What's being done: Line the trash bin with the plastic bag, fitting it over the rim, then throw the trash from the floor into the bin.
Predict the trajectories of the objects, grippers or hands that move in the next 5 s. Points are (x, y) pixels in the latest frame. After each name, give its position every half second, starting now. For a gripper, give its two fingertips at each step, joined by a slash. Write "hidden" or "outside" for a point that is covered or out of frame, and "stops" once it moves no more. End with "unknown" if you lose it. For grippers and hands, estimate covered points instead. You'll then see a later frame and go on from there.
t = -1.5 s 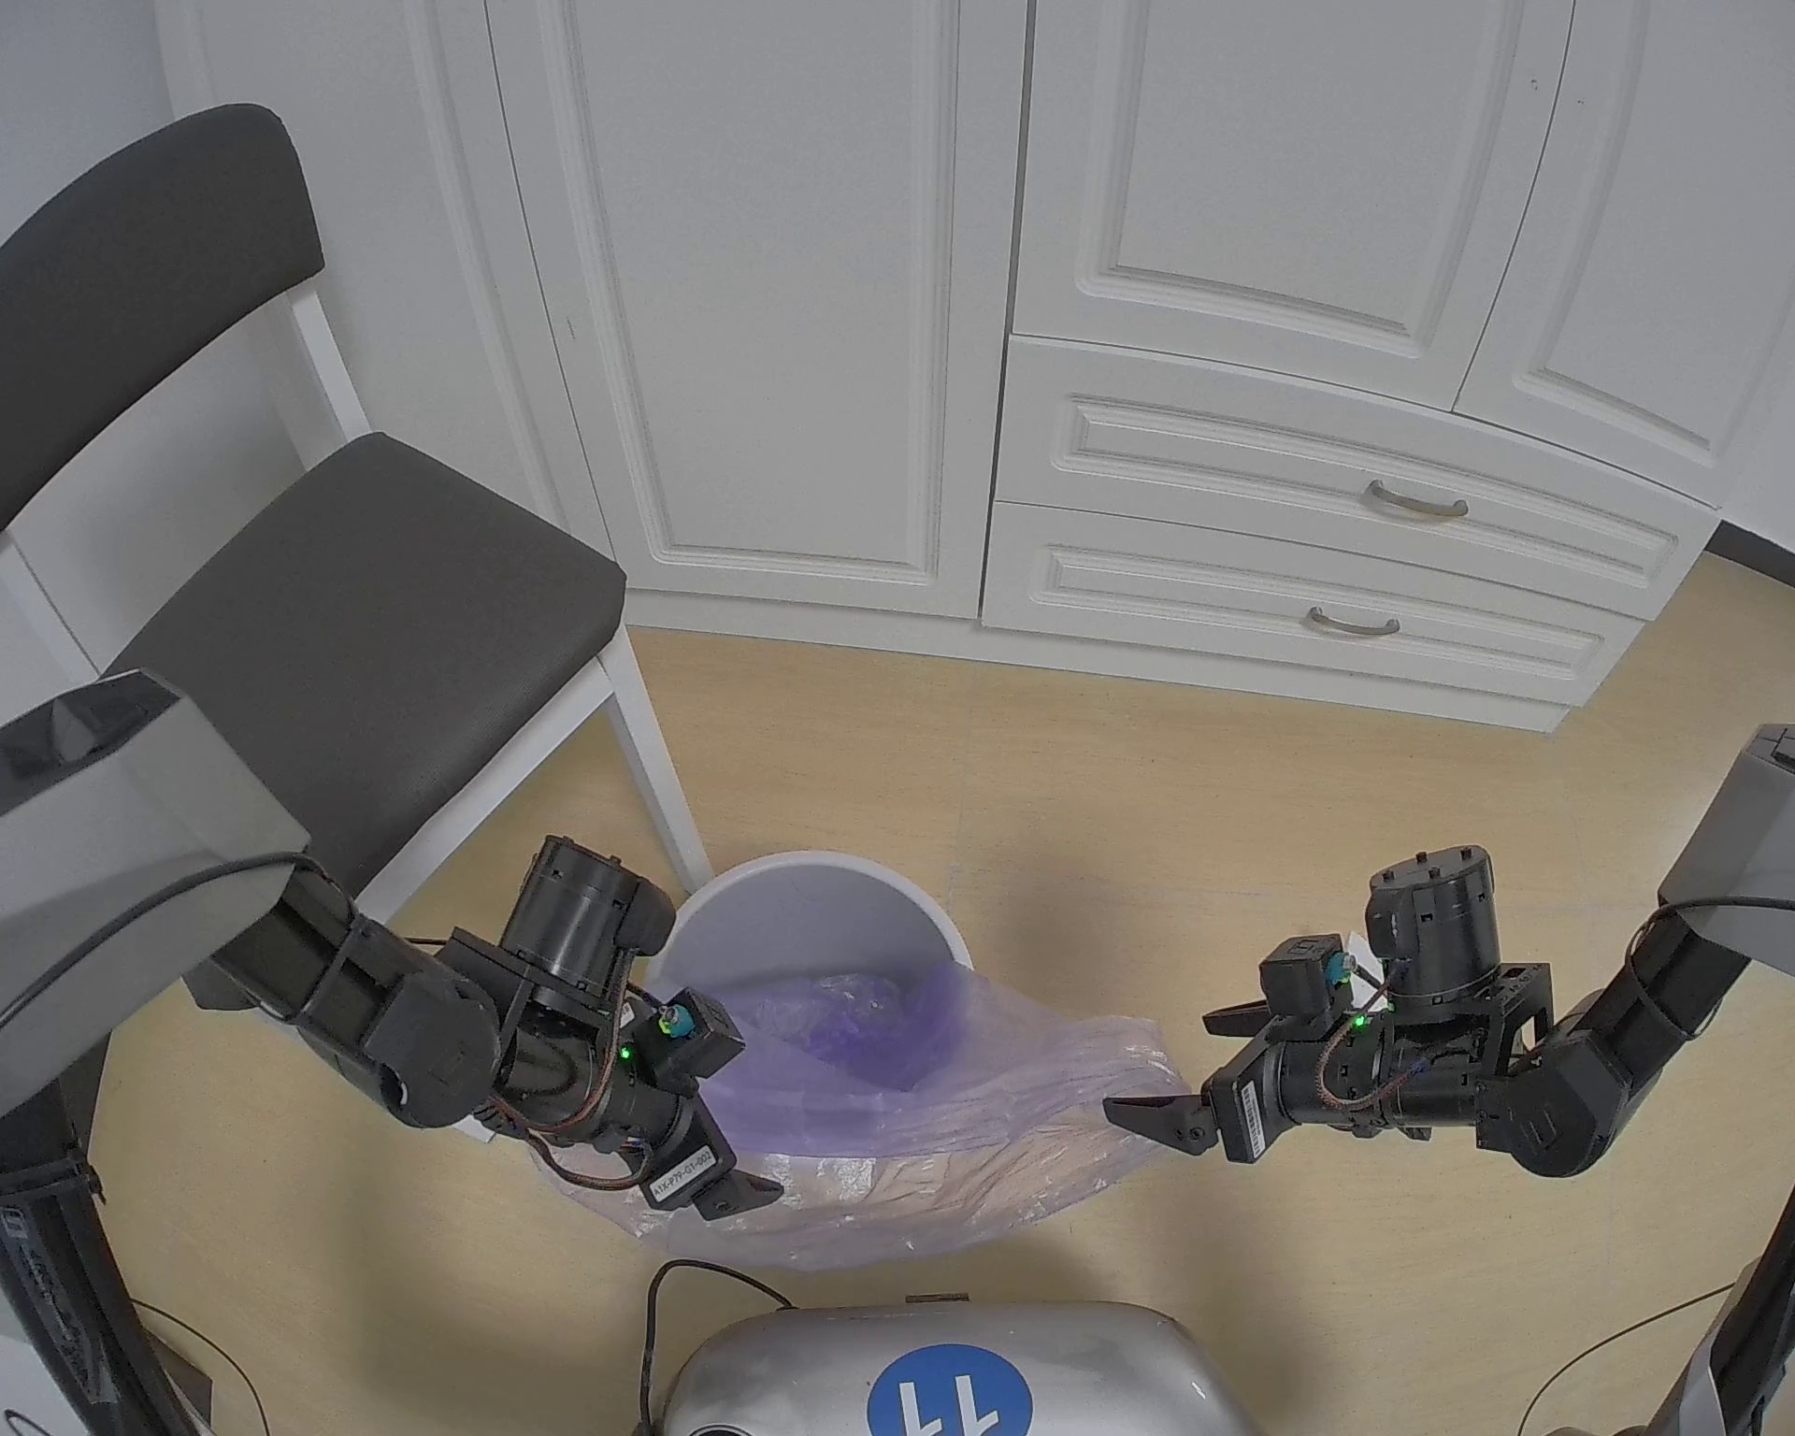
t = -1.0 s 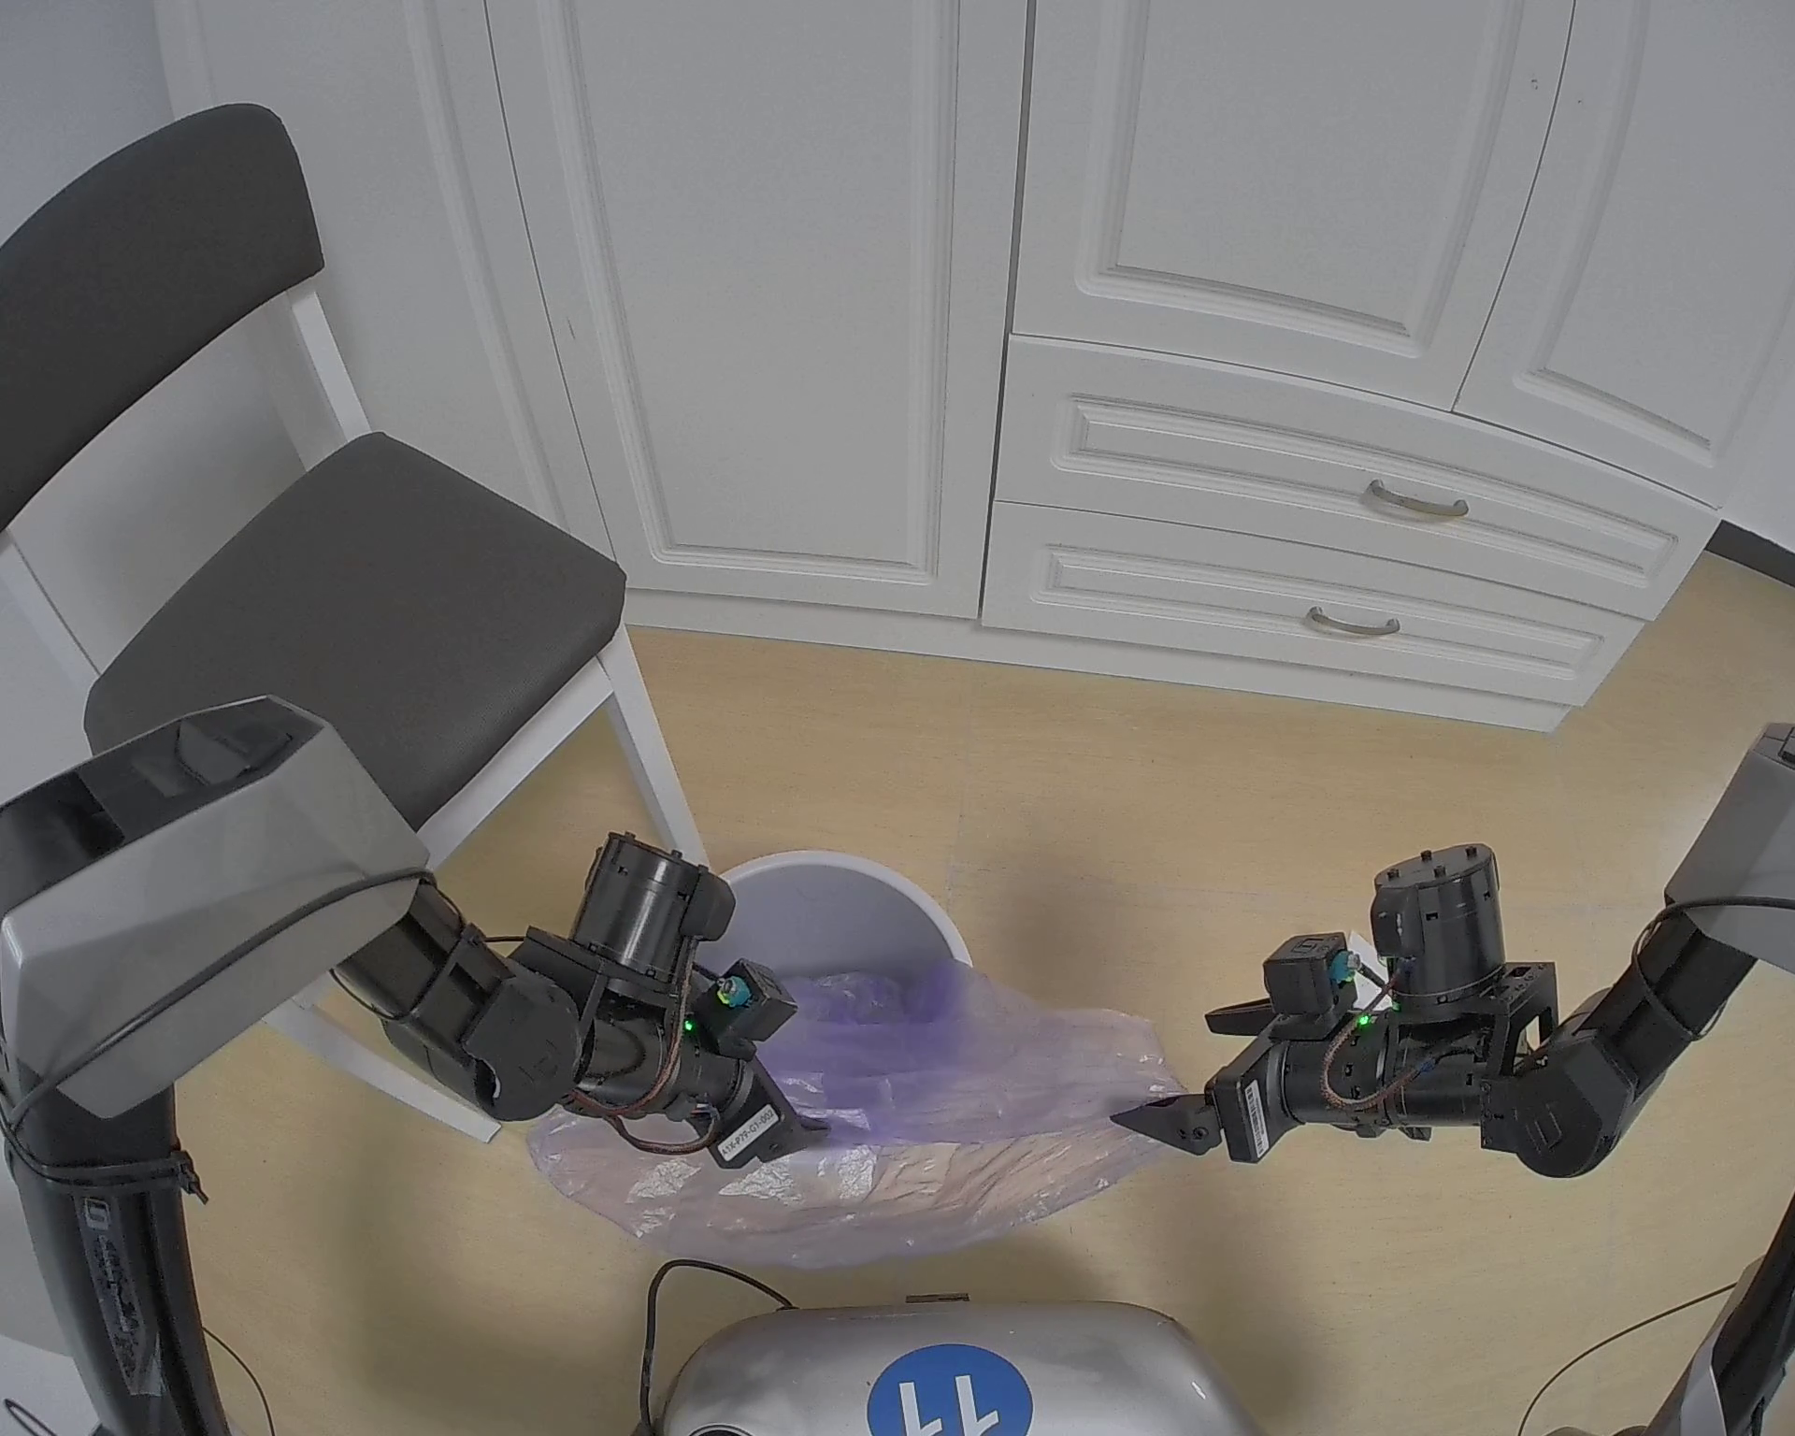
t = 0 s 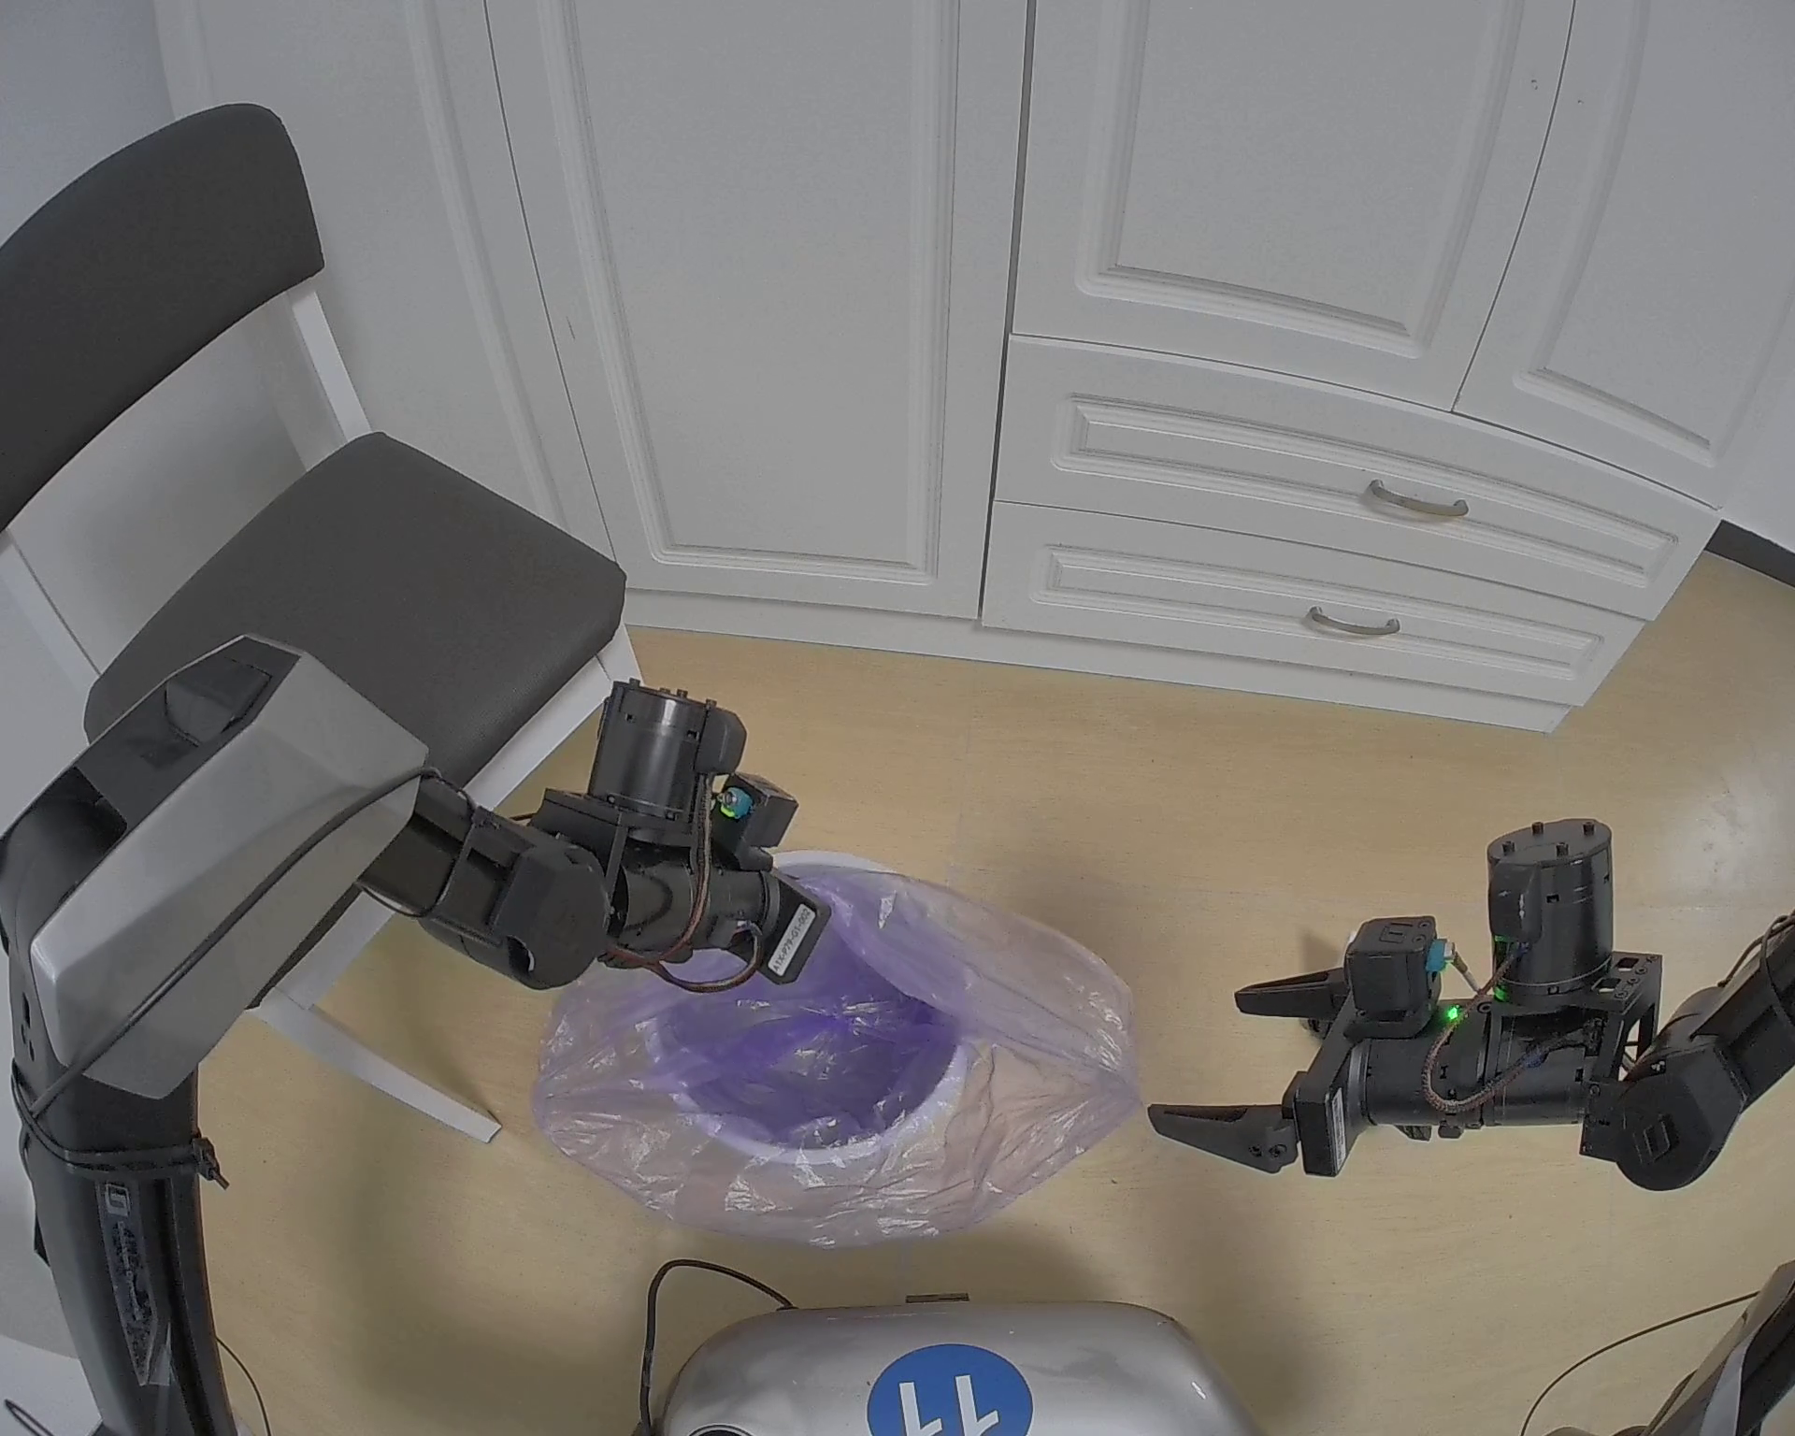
purple plastic bag: (836, 1052) (819, 1024) (803, 996) stops
robot's left gripper: (803, 889)/(809, 893) (799, 805)/(806, 809) (790, 776)/(797, 779) (734, 768)/(848, 829) (668, 815)/(795, 877) (614, 881)/(751, 954) (572, 904)/(706, 968) (565, 938)/(690, 992) (548, 911)/(670, 942) (531, 871)/(651, 887) (518, 859)/(636, 868)
robot's right gripper: (1160, 1115)/(1241, 1004) (1166, 1097)/(1249, 986) (1173, 1074)/(1257, 964) (1180, 1067)/(1264, 955) (1165, 1065)/(1261, 947) (1071, 960)/(1190, 809) (965, 999)/(1048, 837) (967, 964)/(1049, 830) (963, 900)/(1086, 824) (1000, 910)/(1122, 863) (1005, 891)/(1125, 854)

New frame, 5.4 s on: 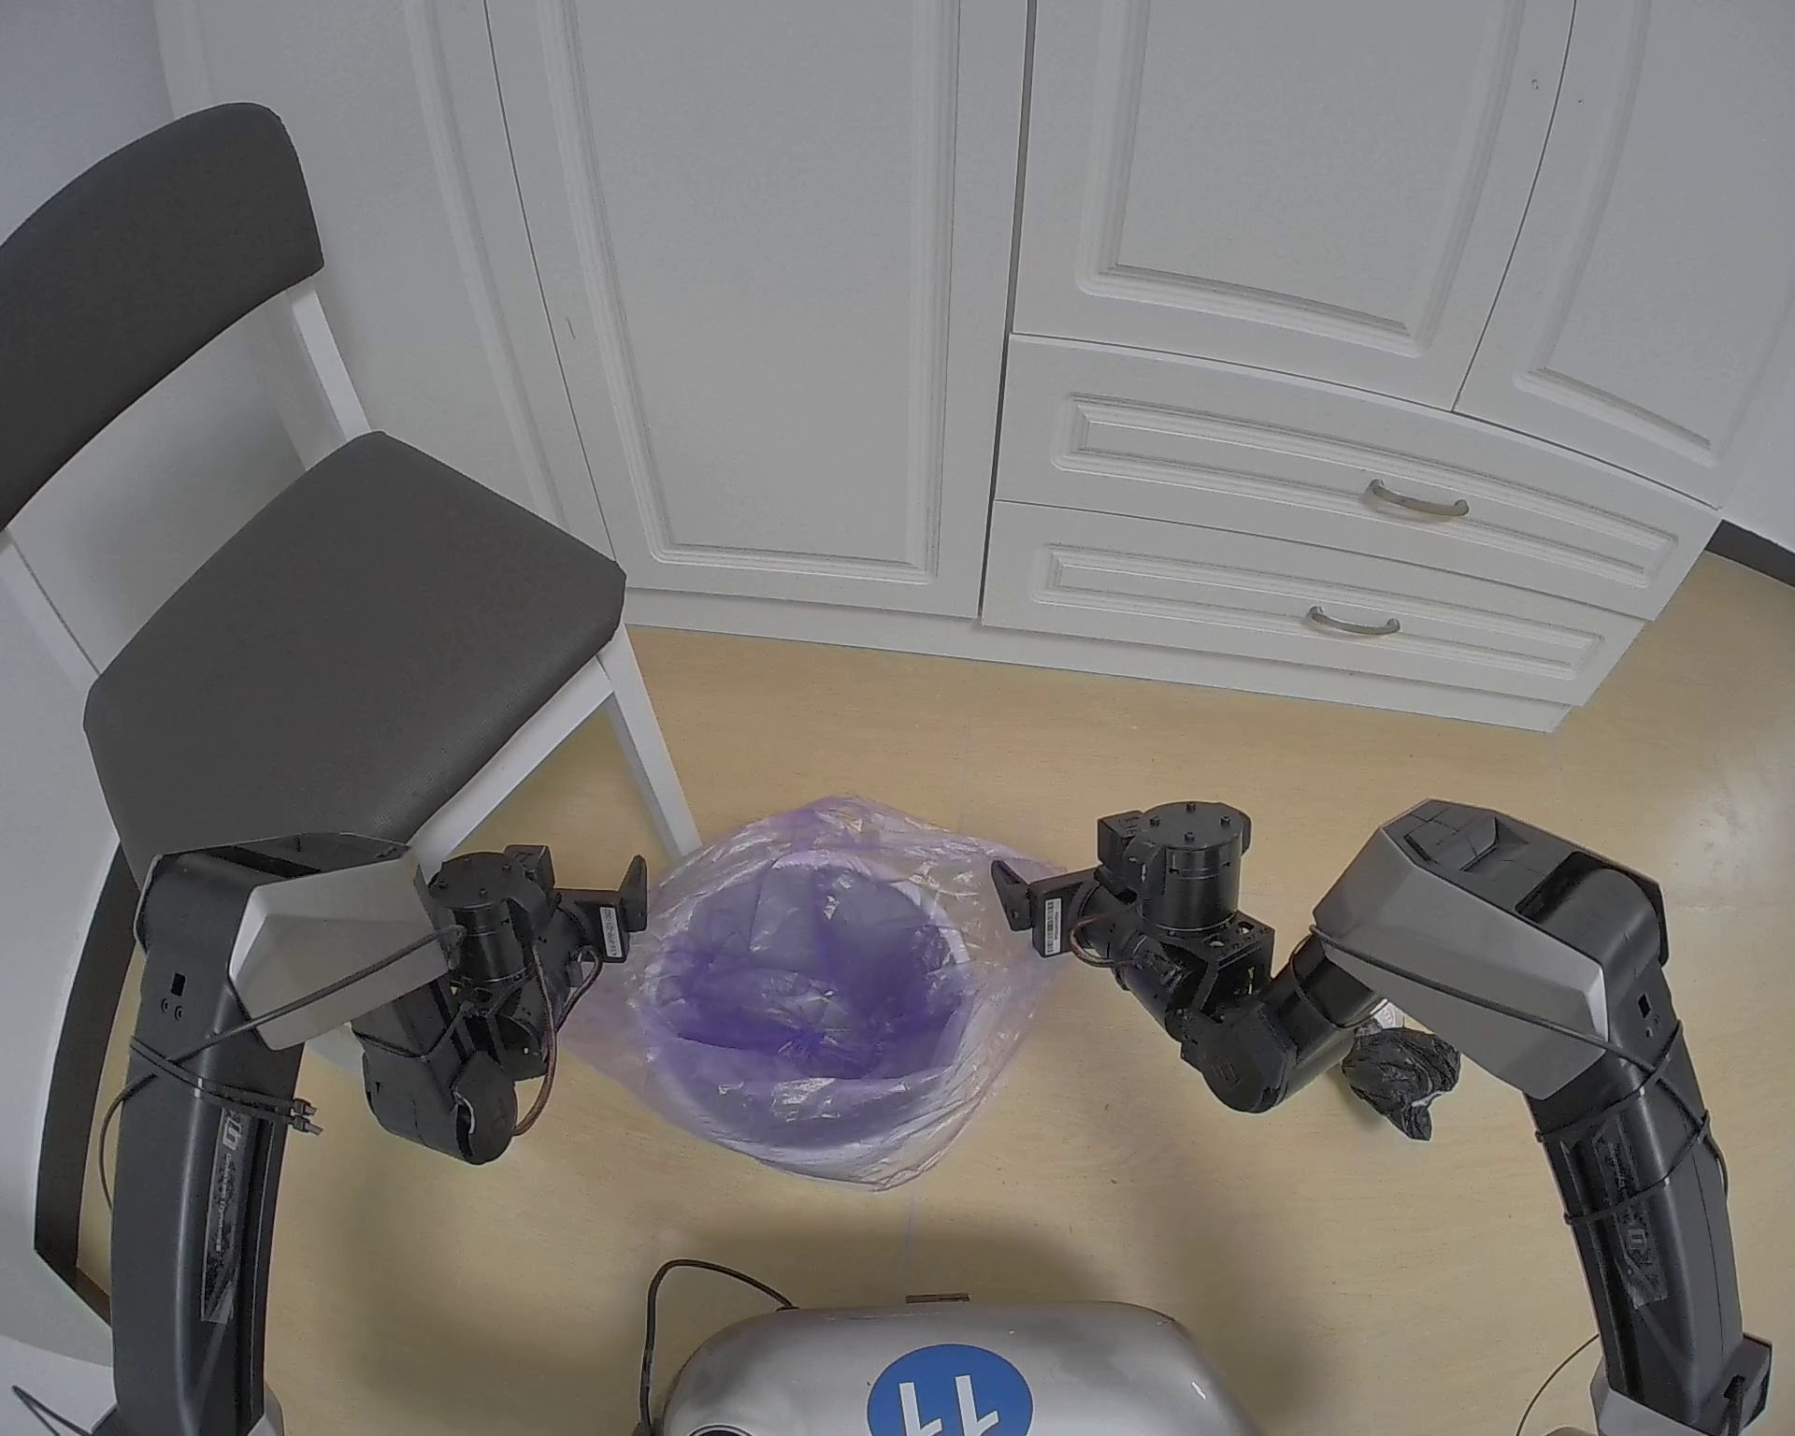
purple plastic bag: (813, 993) (812, 1007) (811, 1021) (814, 1026) (819, 1028) stops
robot's left gripper: (519, 857)/(635, 861) (523, 867)/(635, 869) (528, 935)/(638, 943) (525, 940)/(638, 959) (507, 961)/(623, 1001) (490, 995)/(605, 1041) (518, 1031)/(627, 1075) (513, 984)/(623, 1013) (528, 1001)/(637, 1029) (488, 975)/(598, 1010) (499, 979)/(601, 1020)
robot's right gripper: (1006, 865)/(1122, 838) (992, 864)/(1104, 850) (1012, 915)/(1121, 899) (1031, 920)/(1145, 896) (1010, 999)/(1127, 946) (999, 1085)/(1107, 1029) (1008, 1115)/(1113, 1058) (1042, 1101)/(1148, 1046) (1056, 1092)/(1164, 1042) (1056, 1003)/(1172, 956) (1063, 995)/(1174, 955)

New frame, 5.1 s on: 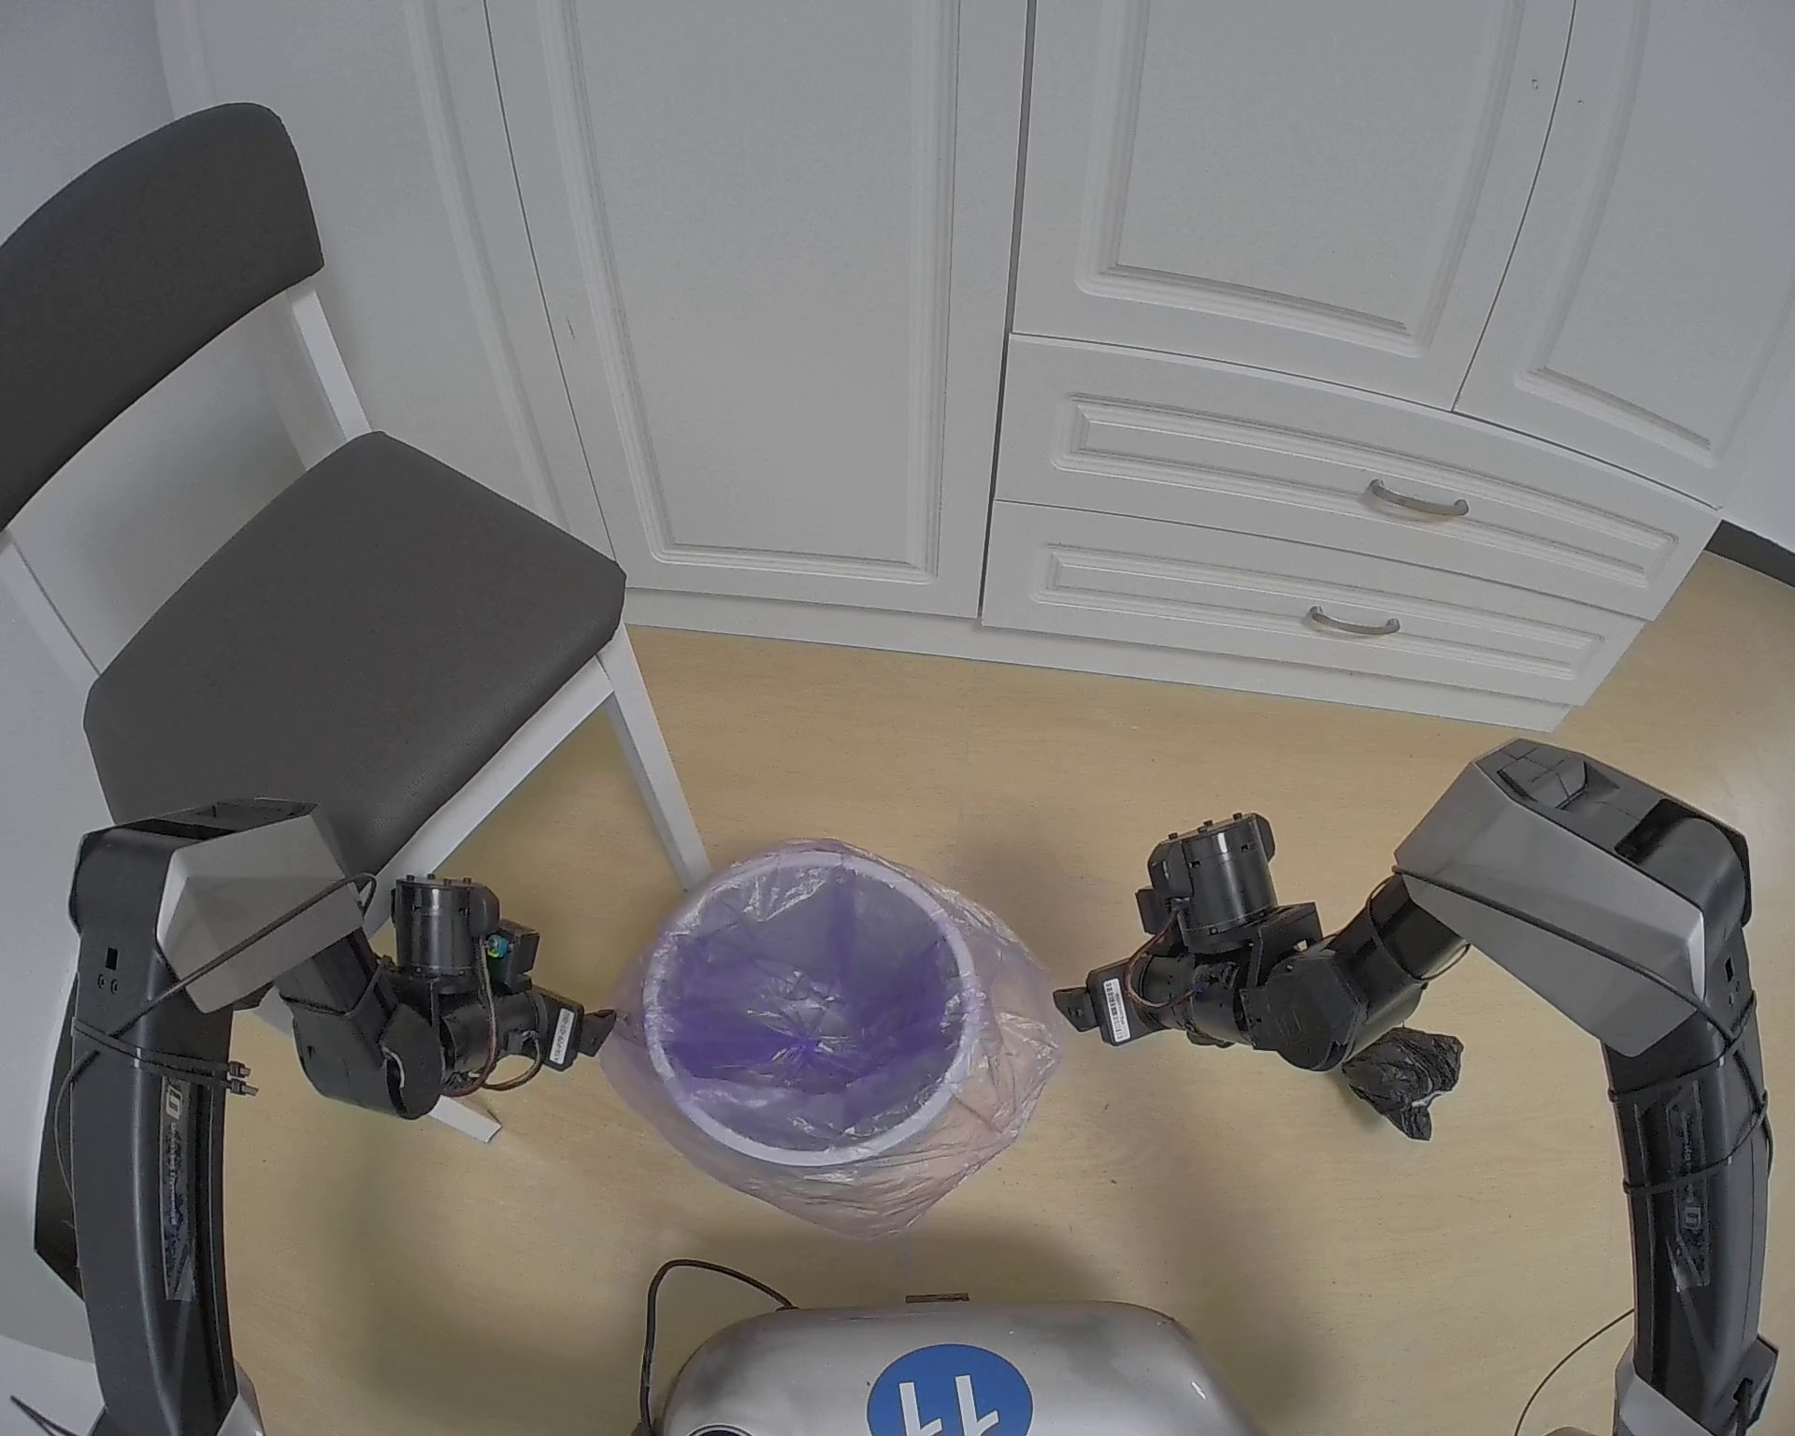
robot's left gripper: (508, 971)/(609, 1013) (570, 947)/(667, 995) (527, 974)/(631, 1029) (511, 991)/(625, 1056) (610, 959)/(736, 1030) (683, 906)/(794, 986) (695, 930)/(792, 1014) (697, 972)/(798, 1065) (713, 1036)/(813, 1139) (625, 993)/(756, 1072) (487, 1031)/(619, 1091)
robot's right gripper: (1065, 996)/(1176, 956) (1057, 1002)/(1166, 963) (998, 1024)/(1108, 991) (971, 1047)/(1078, 1023) (1045, 1019)/(1154, 981) (1116, 930)/(1229, 895) (1166, 892)/(1279, 850) stops

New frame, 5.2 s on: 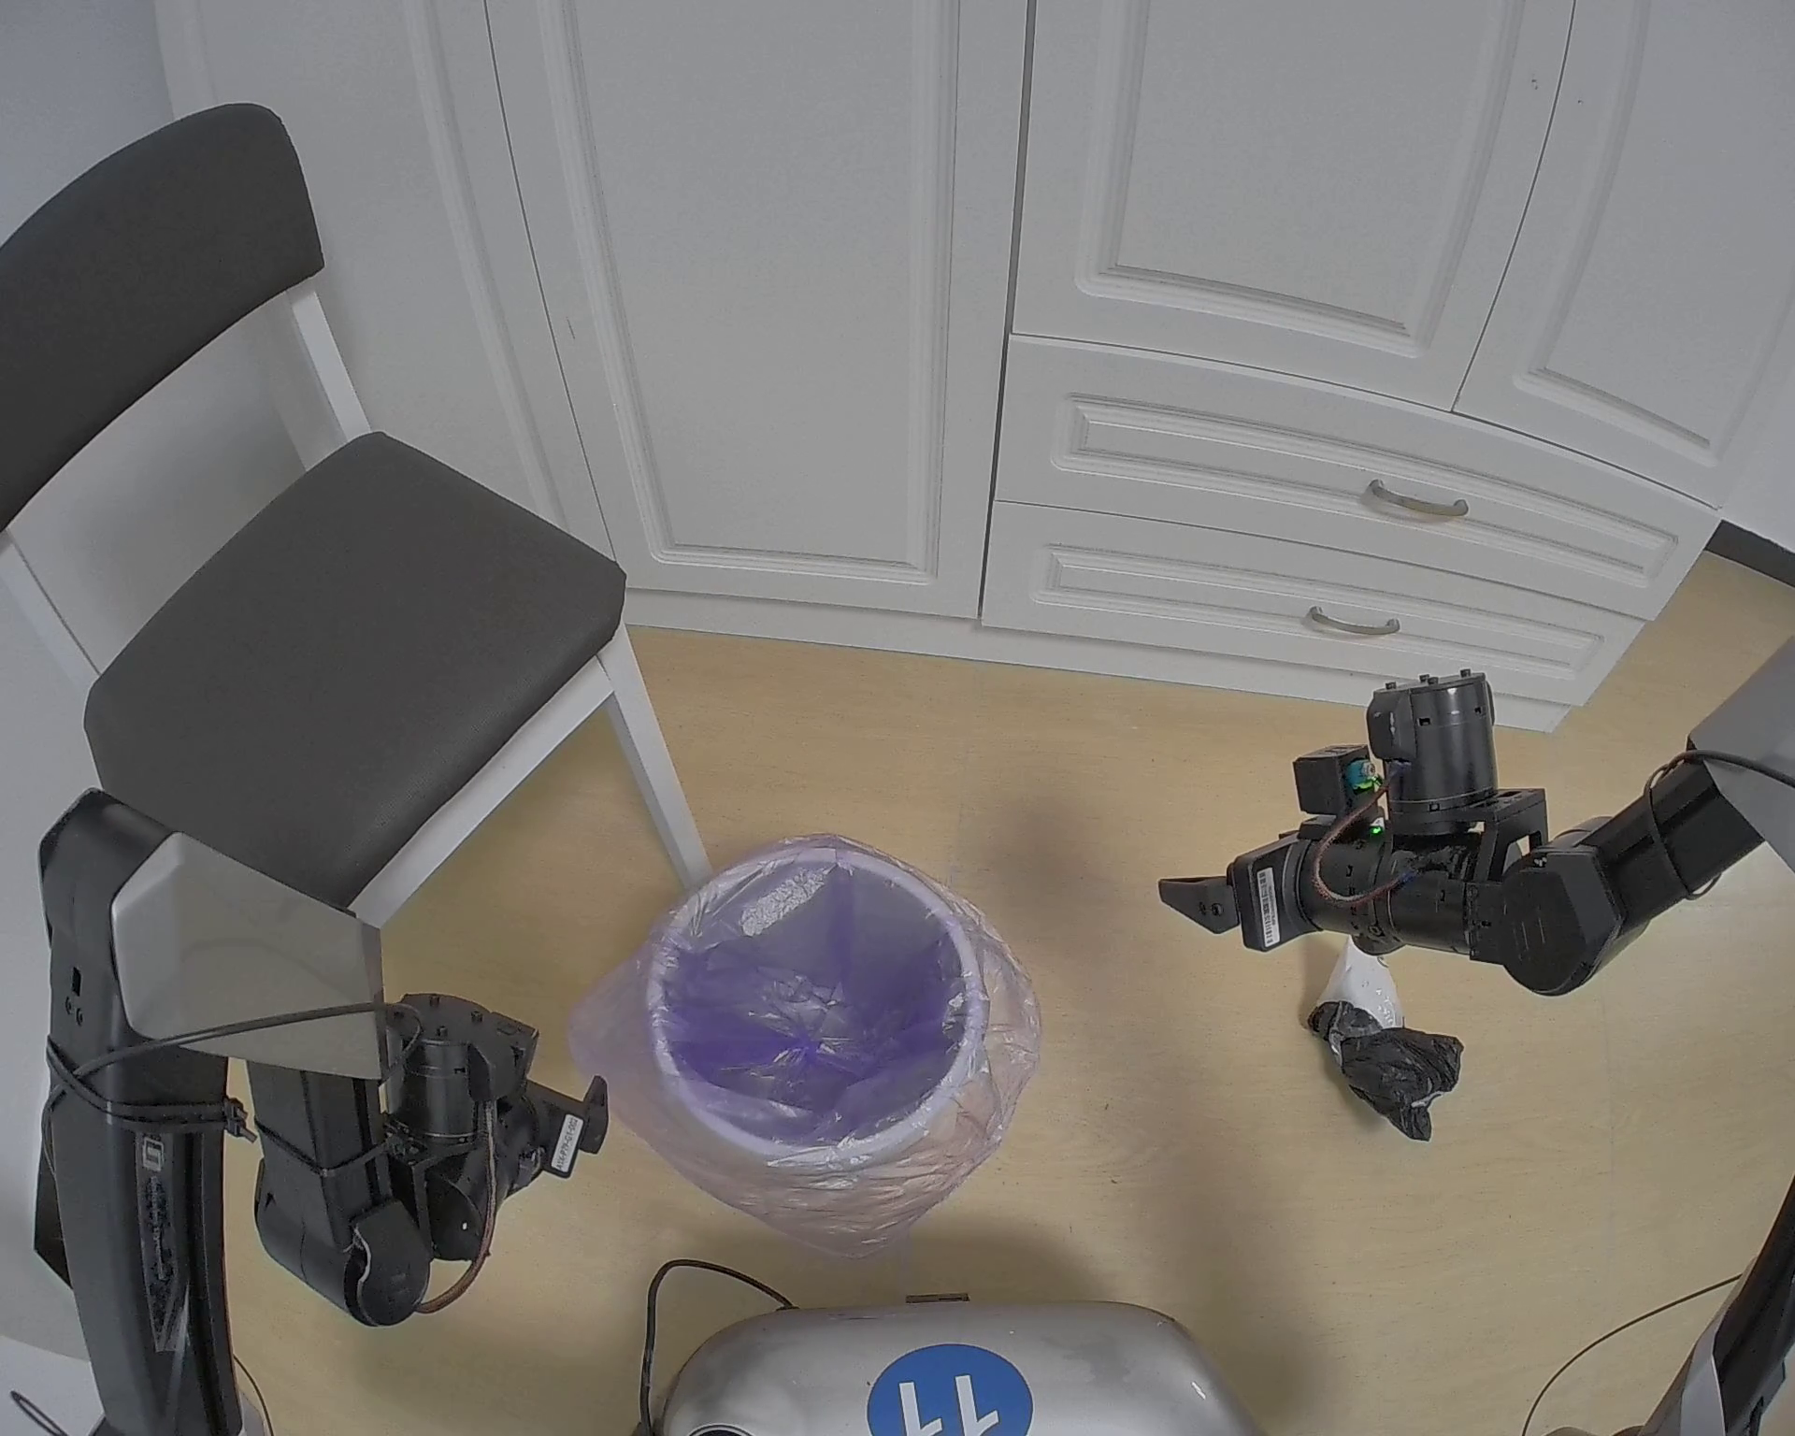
purple plastic bag: (813, 1035) (817, 1034) (835, 1028) stops
robot's left gripper: (466, 1028)/(593, 1082) (489, 1009)/(598, 1065) (559, 950)/(658, 1008) (589, 906)/(683, 965) (613, 933)/(699, 999) (569, 953)/(660, 1025) (517, 935)/(619, 1017) (528, 892)/(651, 979) (539, 897)/(683, 980) (473, 884)/(629, 970) (429, 851)/(589, 936)
robot's right gripper: (1170, 888)/(1284, 843) (1172, 885)/(1285, 842) (1174, 888)/(1286, 844) (1173, 905)/(1282, 857) (1178, 908)/(1285, 860) (1186, 905)/(1292, 858) (1197, 888)/(1304, 840) (1242, 886)/(1345, 832) (1383, 889)/(1470, 827) (1393, 917)/(1475, 877) (1387, 938)/(1466, 923)

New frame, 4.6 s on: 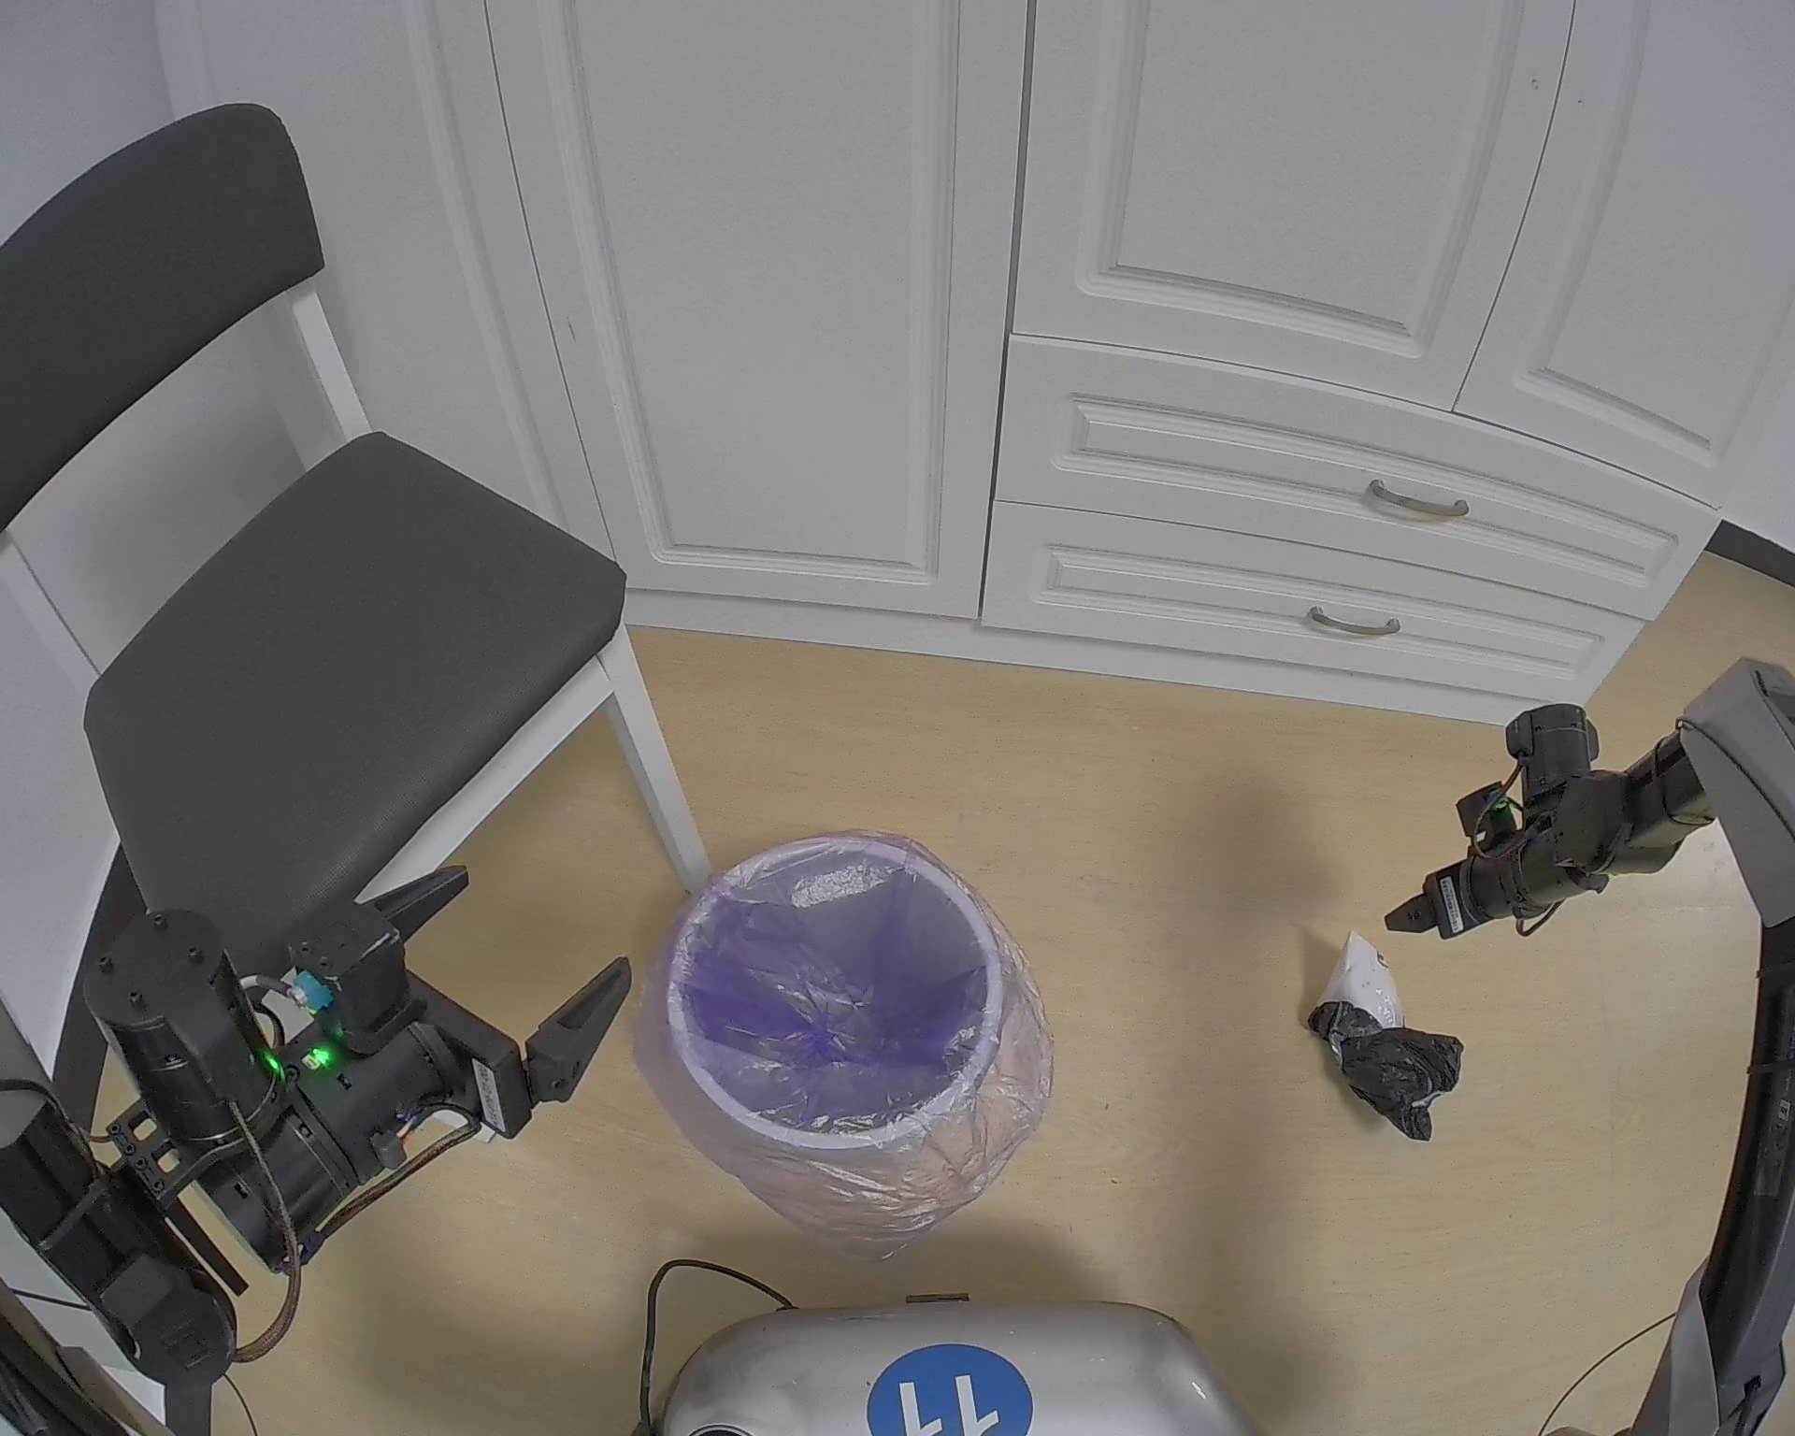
crumpled black and white trash: (1386, 1043) (1386, 1043) (1386, 1043) (1386, 1043) (1377, 1041) (1380, 1001) (1378, 952) (1352, 900) (1246, 817) (1114, 732) (1005, 733)
robot's left gripper: (460, 878)/(617, 964) (424, 845)/(585, 930) (409, 832)/(572, 921) (416, 844)/(579, 938) (424, 849)/(587, 944) (422, 844)/(586, 939) (412, 828)/(578, 923) (399, 809)/(567, 904) (374, 770)/(545, 862) (343, 730)/(517, 825) (287, 666)/(463, 753)
robot's right gripper: (1395, 923)/(1476, 888) (1382, 953)/(1460, 940) (1349, 1030)/(1427, 1018) (1342, 1045)/(1420, 1032) (1378, 1039)/(1382, 1038) (1380, 1002)/(1385, 1001) (1386, 952)/(1390, 952) (1355, 899)/(1359, 897) (1275, 836)/(1281, 833) (1146, 791)/(1151, 783) (1080, 772)/(1082, 763)

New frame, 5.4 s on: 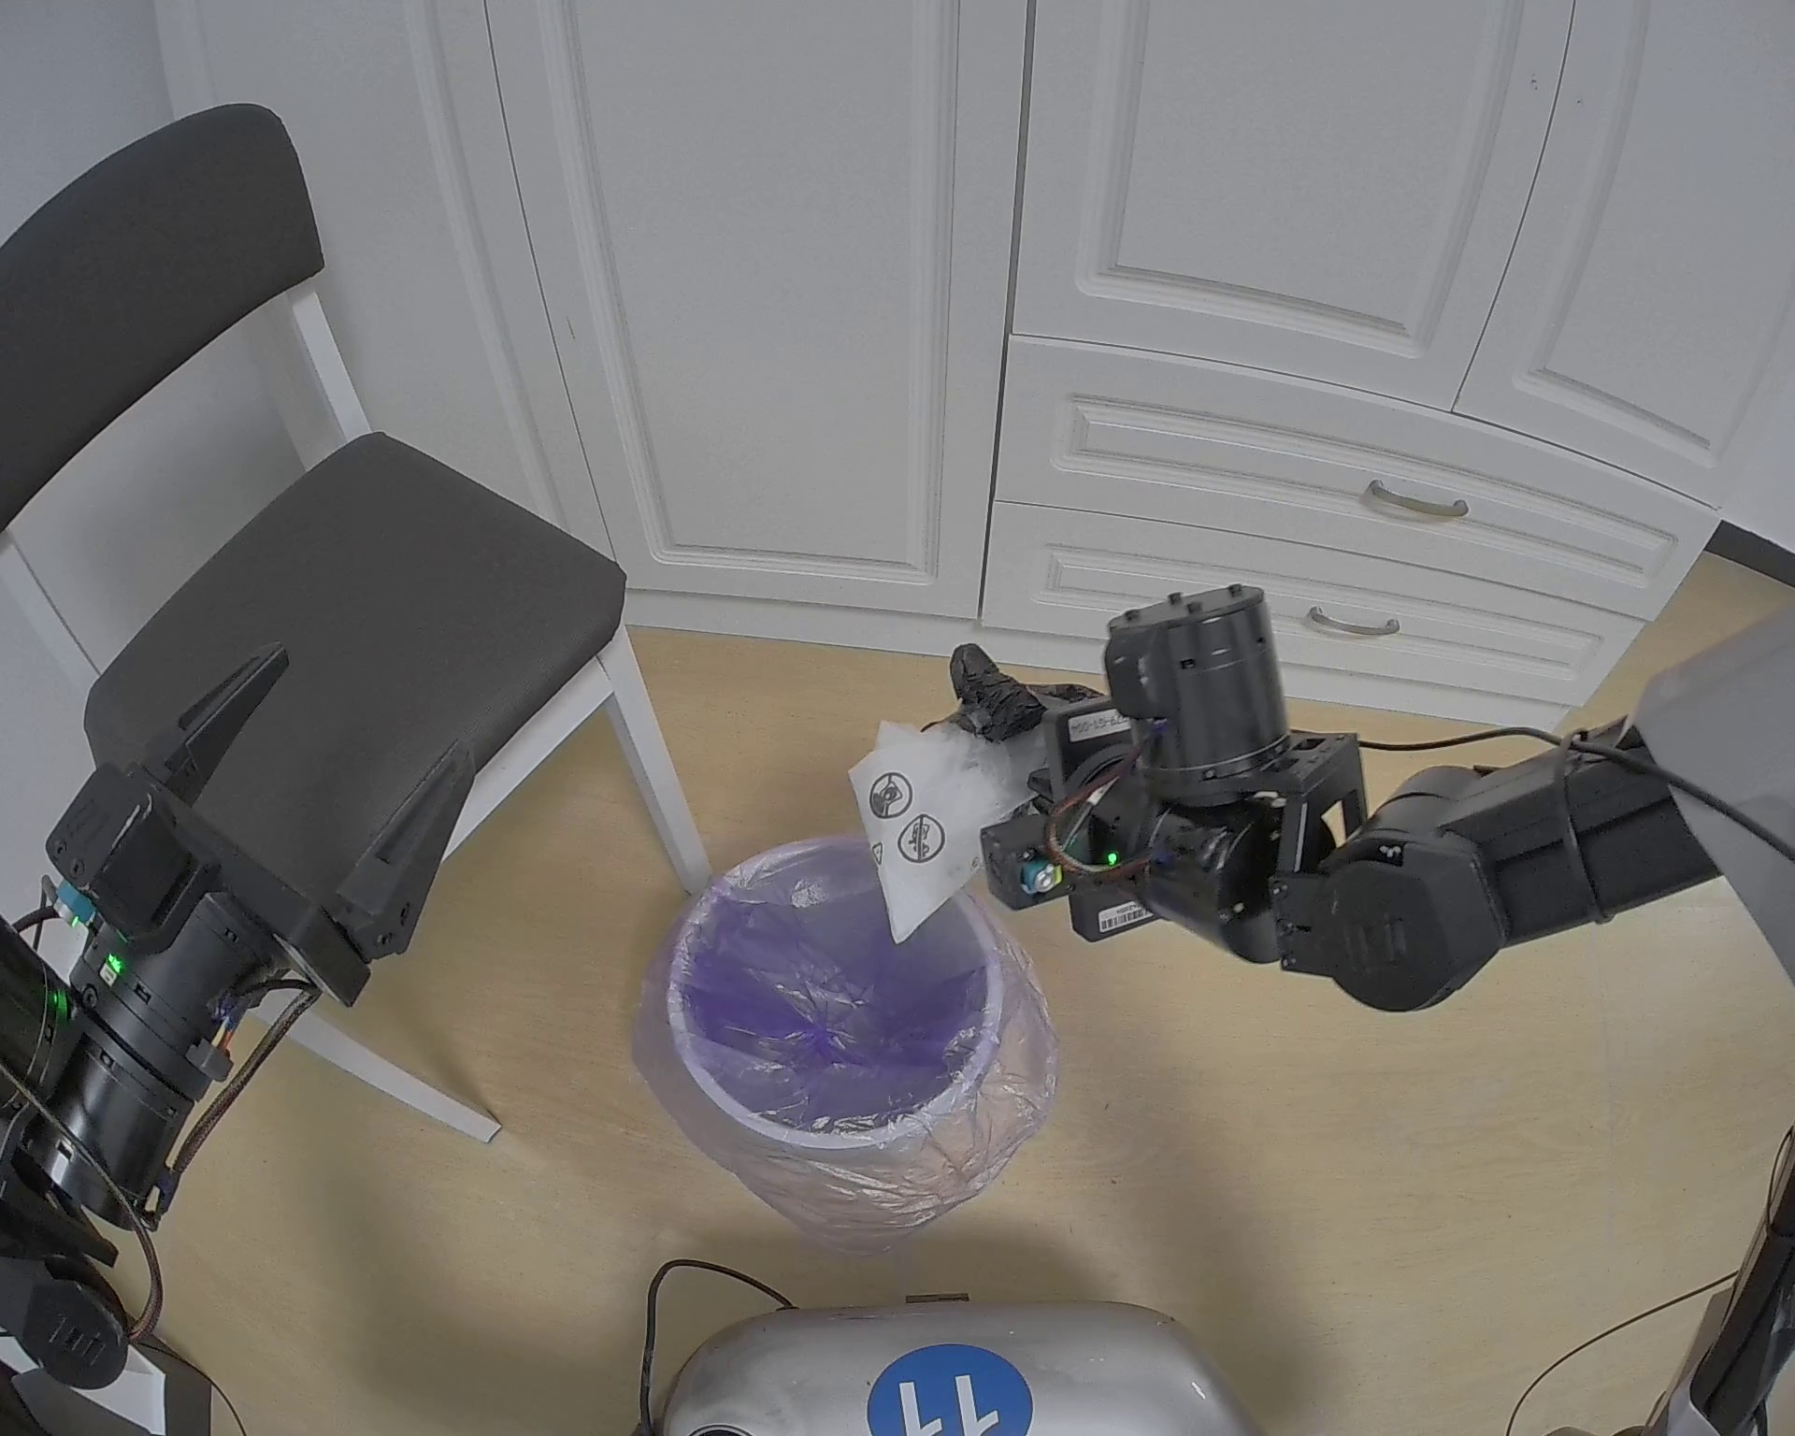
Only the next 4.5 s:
crumpled black and white trash: (973, 782) (988, 852) (907, 891) (873, 923) (870, 951) (867, 979) stops
robot's left gripper: (277, 658)/(455, 749) (274, 659)/(453, 756) (263, 650)/(442, 747) (259, 648)/(439, 746) (258, 649)/(438, 747) (258, 650)/(438, 749) (275, 674)/(454, 777) (293, 700)/(470, 803) (295, 725)/(462, 813) (364, 816)/(523, 909)
robot's right gripper: (1043, 792)/(1041, 782) (1012, 867)/(1008, 859) (904, 911)/(899, 904) (869, 937)/(866, 930) (869, 950)/(863, 938) (899, 1009)/(830, 886) (914, 981)/(868, 841) (1032, 915)/(1079, 743) (1364, 875)/(1467, 752) (1444, 826)/(1565, 783)

